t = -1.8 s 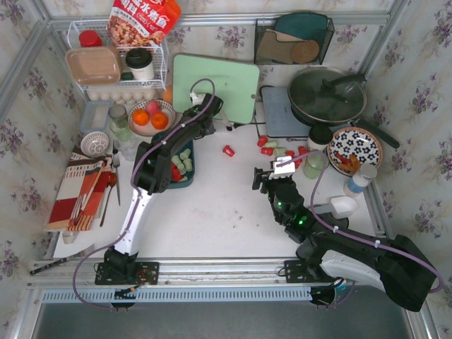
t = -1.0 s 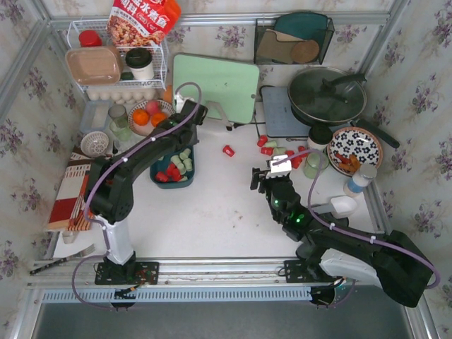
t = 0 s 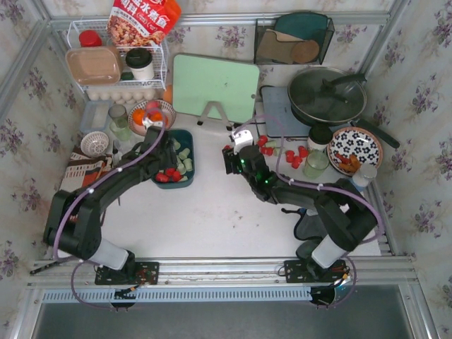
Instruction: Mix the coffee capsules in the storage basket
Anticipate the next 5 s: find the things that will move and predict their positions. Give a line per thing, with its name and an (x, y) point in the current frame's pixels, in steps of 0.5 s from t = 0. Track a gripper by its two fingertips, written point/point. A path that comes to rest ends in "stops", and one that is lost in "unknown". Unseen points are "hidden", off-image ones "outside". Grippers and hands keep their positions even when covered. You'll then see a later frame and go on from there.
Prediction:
red coffee capsule: (228, 150) (228, 150) hidden hidden (183, 149) (176, 154) (167, 160) stops
robot's left gripper: (160, 164)/(174, 162) (157, 175)/(172, 173) (156, 174)/(171, 171) (156, 173)/(171, 170) (153, 173)/(168, 170) (148, 175)/(163, 171) (149, 175)/(164, 170) stops
robot's right gripper: (225, 158)/(240, 152) (225, 153)/(237, 149) (224, 152)/(233, 149) (225, 153)/(231, 151) (196, 151)/(202, 148) (169, 160)/(183, 151) (217, 147)/(234, 142) (259, 151)/(275, 152) (261, 150)/(276, 152) (259, 149)/(275, 150) (258, 152)/(268, 152)

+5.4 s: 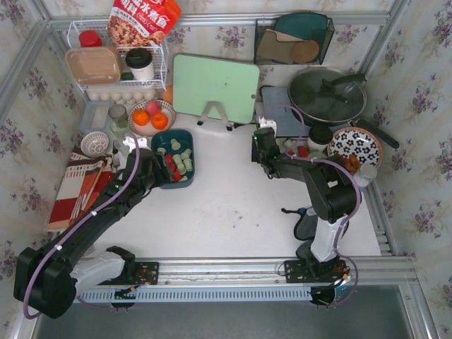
robot's left gripper: (158, 176)/(172, 172) (205, 173)/(217, 182) (238, 164)/(245, 179) (247, 164)/(252, 180) (245, 165)/(250, 177) (198, 149)/(208, 156) (165, 157)/(176, 158) (163, 163)/(177, 164) (153, 163)/(177, 163) (152, 162)/(176, 161) (157, 162)/(180, 163)
robot's right gripper: (256, 153)/(265, 153) (246, 160)/(254, 158) (243, 172)/(250, 170) (241, 172)/(247, 170) (239, 170)/(250, 167) (255, 155)/(270, 156) (272, 148)/(286, 151) (281, 149)/(293, 153) (285, 152)/(294, 156) (284, 156)/(290, 159) (282, 155)/(289, 157)

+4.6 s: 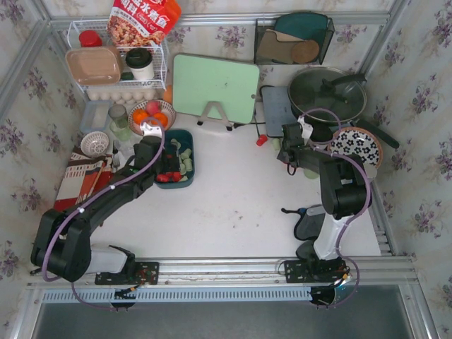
red coffee capsule: hidden hidden hidden (231, 165) (227, 166) (225, 166) (207, 160) hidden hidden hidden hidden
robot's left gripper: (153, 162)/(177, 162) (159, 161)/(182, 162) (193, 164)/(211, 180) (221, 169)/(229, 193) (223, 159)/(232, 182) (229, 163)/(234, 175) (208, 158)/(214, 168) (172, 157)/(182, 159) (160, 155)/(178, 156) (158, 152)/(178, 152) (161, 153)/(181, 154)
robot's right gripper: (283, 157)/(290, 159) (280, 155)/(287, 157) (253, 164)/(259, 163) (226, 170)/(231, 167) (224, 171)/(228, 168) (222, 173)/(226, 169) (234, 155)/(246, 151) (283, 148)/(296, 155) (293, 163)/(303, 170) (291, 160)/(302, 167) (293, 159)/(300, 163)

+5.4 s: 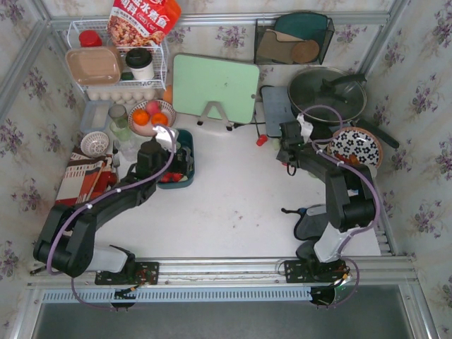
red coffee capsule: (285, 161) (246, 163) (235, 165) hidden hidden hidden hidden hidden (175, 152) hidden hidden
robot's left gripper: (174, 154)/(193, 160) (212, 152)/(224, 173) (233, 152)/(241, 176) (235, 158)/(241, 174) (223, 157)/(228, 167) (173, 141)/(183, 145) (165, 145)/(175, 145) (168, 150)/(180, 149) (163, 145)/(184, 144) (158, 146)/(182, 148) (156, 151)/(179, 153)
robot's right gripper: (283, 157)/(290, 160) (240, 159)/(246, 159) (231, 163)/(236, 163) (230, 166)/(235, 165) (231, 156)/(243, 154) (269, 145)/(282, 147) (274, 143)/(285, 143) (271, 141)/(282, 141) (271, 142)/(282, 142) (272, 144)/(280, 144) (273, 146)/(280, 146)

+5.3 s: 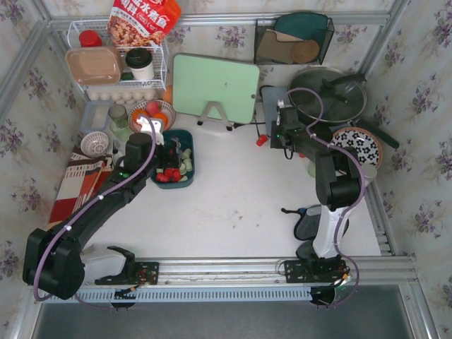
pale green coffee capsule: hidden hidden (240, 167) (230, 170) hidden hidden hidden hidden hidden hidden hidden
robot's left gripper: (159, 151)/(182, 154) (181, 157)/(201, 170) (210, 161)/(222, 185) (227, 160)/(235, 184) (231, 163)/(237, 181) (233, 167)/(236, 178) (225, 166)/(230, 176) (203, 157)/(211, 165) (165, 148)/(176, 148) (177, 145)/(187, 145) (177, 146)/(190, 146)
robot's right gripper: (273, 144)/(279, 144) (253, 164)/(260, 162) (235, 172)/(240, 169) (226, 175)/(230, 172) (224, 176)/(229, 173) (224, 176)/(229, 172) (223, 175)/(240, 165) (243, 162)/(265, 160) (252, 163)/(275, 166) stops

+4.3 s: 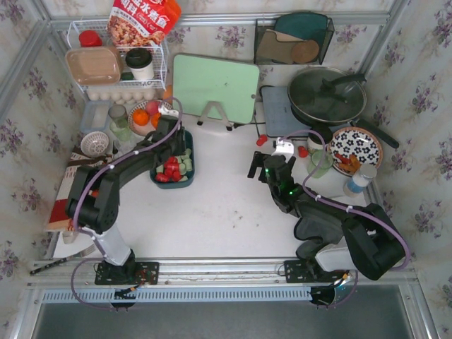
red coffee capsule: (262, 141) (262, 141) (262, 141) (262, 141) hidden hidden hidden hidden hidden (246, 166) (240, 166)
robot's left gripper: (173, 148)/(183, 148) (178, 145)/(189, 145) (173, 143)/(189, 142) (155, 152)/(172, 151) (155, 183)/(171, 184) (160, 184)/(176, 185) (161, 183)/(176, 184) (161, 183)/(176, 184) (169, 184)/(184, 187) (203, 169)/(214, 184) (233, 159)/(239, 178)
robot's right gripper: (252, 164)/(275, 167) (251, 164)/(274, 166) (250, 165)/(273, 166) (252, 164)/(275, 164) (253, 141)/(269, 146) (261, 134)/(272, 139) (257, 138)/(267, 141) (261, 140)/(264, 141) (260, 147)/(265, 148) (245, 168)/(250, 167) (237, 168)/(241, 167)

